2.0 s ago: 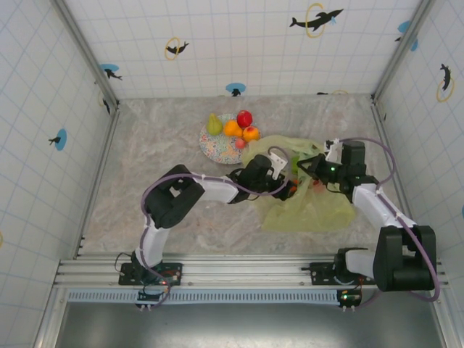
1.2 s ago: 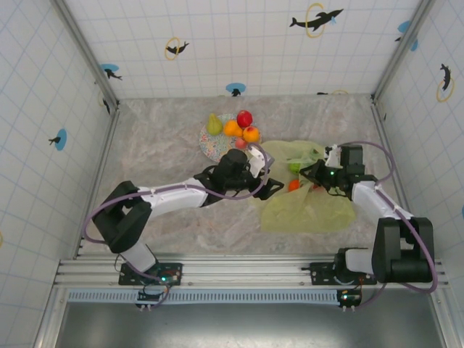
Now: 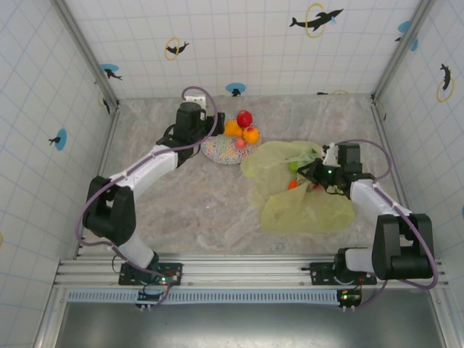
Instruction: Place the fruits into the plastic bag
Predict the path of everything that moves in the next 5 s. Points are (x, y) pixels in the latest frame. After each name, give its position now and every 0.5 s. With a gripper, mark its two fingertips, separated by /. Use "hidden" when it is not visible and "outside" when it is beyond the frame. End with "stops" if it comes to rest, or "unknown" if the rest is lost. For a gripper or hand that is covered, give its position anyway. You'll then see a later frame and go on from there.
green pear: (214, 125) (214, 125) (214, 125) (214, 125) (218, 137) (223, 152) (239, 171) (265, 182) (274, 181) (279, 192) (286, 197)
robot's left gripper: (204, 116)/(224, 115) (196, 116)/(215, 112) (204, 121)/(222, 117) (208, 125)/(223, 122) (208, 129)/(220, 126) (199, 138)/(211, 135) (244, 175)/(255, 181) (265, 174)/(275, 182) (272, 173)/(282, 182) (278, 187)/(286, 197) (291, 196)/(298, 207)
robot's right gripper: (298, 170)/(298, 170) (296, 168)/(296, 168) (296, 168)/(296, 168) (295, 168)/(296, 168) (295, 168)/(296, 168) (296, 168)/(296, 168) (296, 168)/(296, 168) (296, 168)/(296, 168) (293, 168)/(293, 168) (289, 164)/(289, 164) (289, 169)/(289, 169)

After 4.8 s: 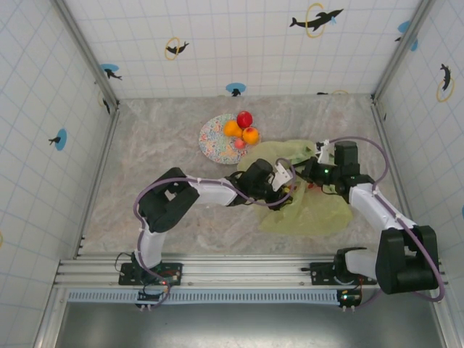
green pear: (285, 196) (289, 199) (291, 200) (291, 201) (291, 201) (289, 200) (288, 199) (294, 196) (312, 203) (325, 200) (326, 200)
yellow-green plastic bag: (299, 188) (299, 187) (299, 188) (299, 188) (299, 188) (299, 188) (298, 188) (299, 185) (301, 171) (303, 175) (298, 178)
bright green fruit: (294, 165) (292, 166) (291, 166) (291, 166) (291, 166) (291, 166) (291, 167) (295, 168) (307, 172) (307, 165) (307, 164)
small red-orange fruit: (293, 186) (294, 186) (296, 186) (295, 186) (295, 185) (294, 185) (294, 185) (294, 182) (313, 189) (304, 177) (303, 176)
robot's left gripper: (288, 193)/(295, 203) (294, 197)/(301, 209) (288, 190)/(299, 206) (267, 191)/(279, 204) (256, 195)/(270, 209) (260, 201)/(266, 208) (263, 203)/(263, 203) (273, 184)/(273, 184) (284, 168)/(284, 168) (273, 183)/(273, 183) (261, 183)/(270, 190)
robot's right gripper: (289, 168)/(289, 168) (290, 168)/(290, 168) (291, 169)/(291, 169) (293, 171)/(293, 171) (293, 171)/(293, 171) (293, 171)/(293, 171) (293, 171)/(293, 171) (298, 169)/(299, 170) (307, 151)/(307, 151) (322, 146)/(322, 146) (313, 155)/(314, 155)

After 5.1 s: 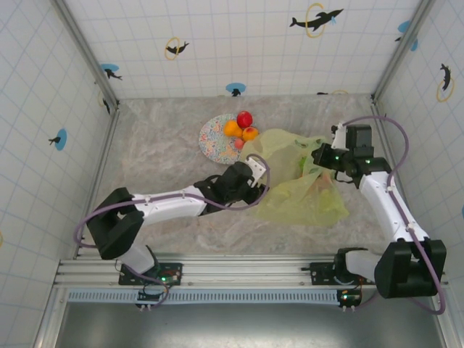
small pink peach: (239, 144) (239, 144) (239, 144) (239, 144) hidden hidden hidden hidden (228, 173) (261, 190) (288, 179)
robot's left gripper: (257, 181)/(268, 189) (247, 177)/(260, 187) (236, 173)/(247, 183) (218, 137)/(235, 138) (227, 142)/(244, 143) (233, 141)/(248, 143) (237, 143)/(247, 144) (233, 147)/(241, 148) (224, 169)/(232, 170) (258, 185)/(265, 188) (285, 176)/(293, 179)
robot's right gripper: (312, 154)/(312, 154) (303, 157)/(303, 158) (310, 153)/(310, 153) (318, 151)/(318, 151) (319, 152)/(319, 152) (320, 153)/(320, 153) (321, 155)/(321, 155) (320, 156)/(320, 156) (320, 155)/(320, 155) (316, 153)/(317, 153) (313, 157)/(313, 157)

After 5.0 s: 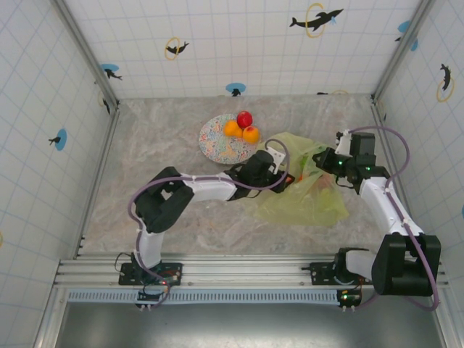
knobbed orange citrus: (233, 128) (233, 128) (233, 128) (233, 128) (233, 128) (233, 128) (233, 129) (234, 129) (232, 131) (225, 139) (226, 159)
robot's left gripper: (286, 176)/(294, 180) (288, 177)/(299, 183) (267, 175)/(279, 183) (246, 172)/(256, 180) (214, 140)/(231, 141) (216, 134)/(235, 131) (215, 128)/(234, 123) (224, 130)/(240, 125) (228, 131)/(240, 127) (215, 139)/(227, 136) (217, 161)/(230, 161)

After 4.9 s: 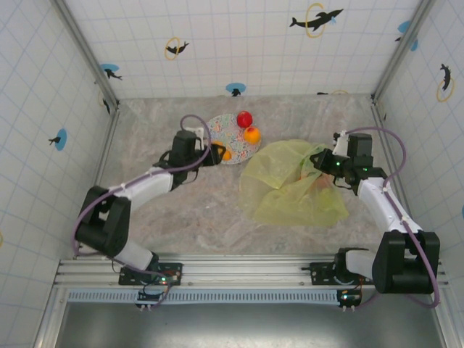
knobbed orange citrus: (220, 151) (248, 191) (269, 178) (290, 165) (290, 171) stops
robot's left gripper: (212, 151)/(224, 149) (240, 186)/(253, 191) (264, 172)/(276, 177) (283, 162)/(296, 166) (280, 162)/(297, 168) (265, 172)/(280, 180) (251, 174)/(265, 184) (217, 139)/(237, 142) (228, 131)/(248, 130) (238, 132)/(258, 130) (243, 133)/(262, 131)
robot's right gripper: (310, 157)/(310, 158) (309, 158)/(309, 158) (304, 158)/(304, 159) (302, 159)/(302, 159) (303, 159)/(304, 159) (309, 160)/(309, 160) (310, 159)/(310, 160) (311, 160)/(312, 160) (321, 161)/(321, 161) stops

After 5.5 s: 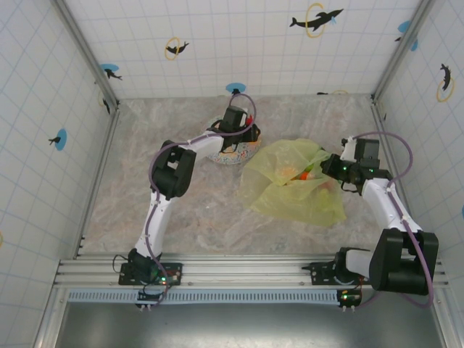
yellow-orange apple: (252, 135) (238, 149) (231, 167) (250, 187) (263, 183) (277, 164) (289, 154) (295, 157) stops
robot's left gripper: (247, 133)/(260, 133) (238, 134)/(250, 134) (225, 170)/(237, 172) (248, 188)/(258, 194) (261, 184)/(271, 191) (276, 155)/(288, 159) (288, 150)/(301, 152) (291, 153)/(307, 158) (281, 158)/(297, 163) (259, 168)/(274, 175) (254, 185)/(266, 192)
robot's right gripper: (321, 164)/(321, 164) (321, 164)/(321, 164) (308, 163)/(308, 164) (292, 164)/(292, 164) (288, 162)/(289, 163) (295, 162)/(295, 162) (298, 160)/(298, 161) (301, 159)/(301, 160) (307, 158)/(307, 158) stops

